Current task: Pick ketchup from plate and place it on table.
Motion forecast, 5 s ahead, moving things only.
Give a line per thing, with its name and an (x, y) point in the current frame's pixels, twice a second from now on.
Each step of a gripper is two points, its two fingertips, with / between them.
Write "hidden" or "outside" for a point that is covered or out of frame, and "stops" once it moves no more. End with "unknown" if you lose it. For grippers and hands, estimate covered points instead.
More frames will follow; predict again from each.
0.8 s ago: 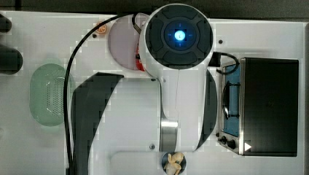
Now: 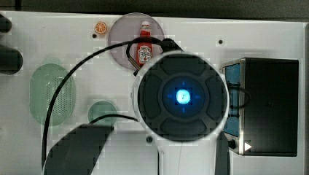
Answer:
red ketchup bottle: (145, 46) hidden hidden hidden hidden (145, 46) (145, 46) (145, 46) hidden hidden (172, 78)
robot gripper: (157, 90)/(188, 98) (151, 70)/(179, 76) (145, 50)/(170, 54) (141, 47)/(165, 50) (139, 49)/(161, 51) (136, 52)/(157, 53) (136, 54)/(154, 55) (137, 53)/(154, 54) (137, 49)/(155, 50) (143, 58)/(162, 60) (155, 80)/(174, 85)

